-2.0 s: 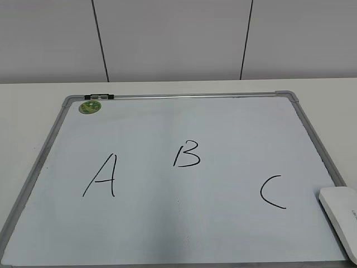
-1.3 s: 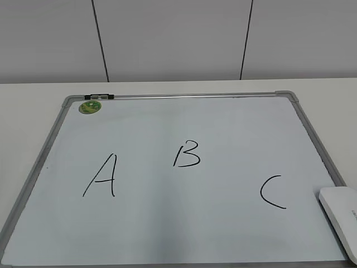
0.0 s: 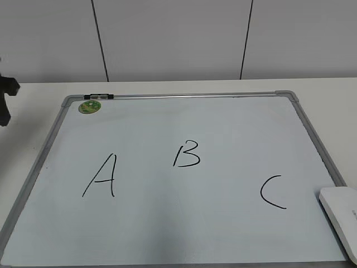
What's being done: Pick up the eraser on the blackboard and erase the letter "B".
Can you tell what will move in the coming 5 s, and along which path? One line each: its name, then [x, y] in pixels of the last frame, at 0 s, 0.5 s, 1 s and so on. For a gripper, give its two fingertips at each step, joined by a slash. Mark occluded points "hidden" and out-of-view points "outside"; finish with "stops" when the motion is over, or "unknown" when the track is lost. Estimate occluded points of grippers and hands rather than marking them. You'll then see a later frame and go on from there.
robot's left gripper: [25, 107]/[38, 107] [50, 129]/[62, 129] [57, 139]/[68, 139] [59, 136]/[70, 136] [59, 137]/[70, 136] [61, 146]/[72, 146] [66, 145]/[67, 145] stops

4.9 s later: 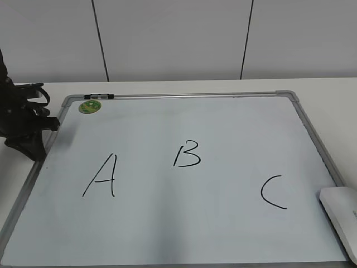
white eraser: [353, 224] [353, 224] [353, 224] [353, 224] [354, 225] [353, 217] [350, 206] [307, 166] [256, 146] [229, 147] [215, 152]
robot's right gripper: outside [346, 222]/outside [339, 221]/outside [333, 222]/outside [337, 227]/outside [339, 230]/outside [333, 212]/outside [293, 160]/[322, 158] [238, 142]/[263, 136] [202, 152]/[224, 142] [197, 154]/[219, 145]

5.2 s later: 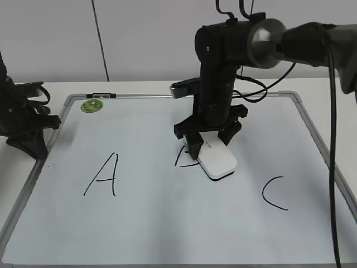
white eraser: [210, 154] [189, 167] [191, 164] [197, 158] [192, 158] [194, 155] [229, 134] [248, 119] [302, 138] [314, 143] [315, 145]
robot's right gripper: [193, 155]/[215, 146] [168, 169]/[191, 158] [194, 154]/[216, 142] [204, 149]/[226, 140] [168, 166]/[190, 153] [178, 155]/[200, 145] [206, 141]/[228, 133] [224, 113]/[248, 108] [279, 134]/[307, 133] [297, 143]/[324, 143] [297, 141]/[324, 140]

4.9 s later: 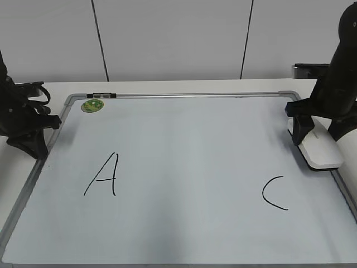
white eraser: [315, 143] [314, 149] [313, 154] stops
robot's left gripper: [70, 144]/[70, 144] [70, 144]/[70, 144] [70, 144]/[70, 144] [69, 145]/[70, 145] [57, 132]/[76, 131] [50, 135]/[71, 133] [29, 117]/[52, 115] outside outside outside outside
robot's right gripper: [297, 142]/[324, 142] [296, 150]/[322, 149] [293, 151]/[323, 151] [293, 134]/[326, 134] [296, 139]/[330, 138] [300, 138]/[326, 138] [313, 129]/[343, 128] [315, 124]/[346, 122] [348, 160]/outside outside outside

